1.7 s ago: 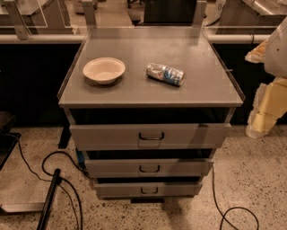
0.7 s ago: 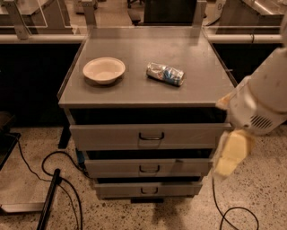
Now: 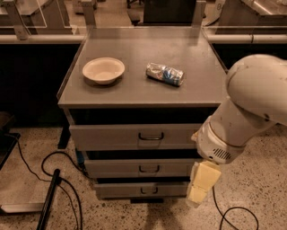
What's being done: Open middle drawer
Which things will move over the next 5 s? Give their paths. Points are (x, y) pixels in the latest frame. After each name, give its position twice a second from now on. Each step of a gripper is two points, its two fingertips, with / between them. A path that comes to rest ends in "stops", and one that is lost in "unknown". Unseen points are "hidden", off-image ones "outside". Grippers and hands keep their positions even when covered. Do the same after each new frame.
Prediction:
robot gripper with yellow fingers: (192, 205)/(192, 137) (187, 209)/(189, 142) (176, 211)/(180, 148) (164, 212)/(171, 154) (157, 210)/(169, 157) (155, 215)/(167, 164) (154, 218)/(167, 168) (153, 217)/(167, 171) (149, 213)/(165, 170) (149, 206)/(166, 168) (148, 200)/(164, 165)

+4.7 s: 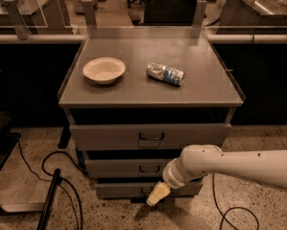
gray drawer with black handle: (148, 168) (148, 168) (148, 168) (148, 168) (148, 168) (148, 169) (149, 172) (149, 172) (148, 173) (149, 178) (149, 180)
robot gripper with yellow fingers: (149, 204)/(166, 167) (147, 198)/(164, 164) (145, 192)/(161, 162) (144, 189)/(160, 160) (144, 190)/(160, 161) (144, 192)/(160, 162) (146, 197)/(161, 165) (145, 197)/(161, 166) (145, 198)/(161, 168) (150, 211)/(168, 178) (152, 216)/(170, 182)

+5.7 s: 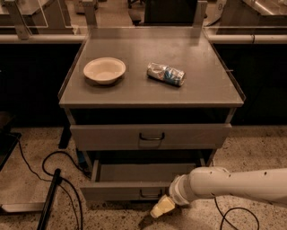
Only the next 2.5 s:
gray drawer with black handle: (149, 181) (149, 181) (149, 181) (149, 183) (149, 188) (149, 192)
robot gripper with yellow fingers: (153, 216)/(175, 179) (153, 214)/(174, 178) (152, 208)/(170, 176) (156, 216)/(172, 186) (164, 225)/(179, 198) (170, 228)/(185, 207)

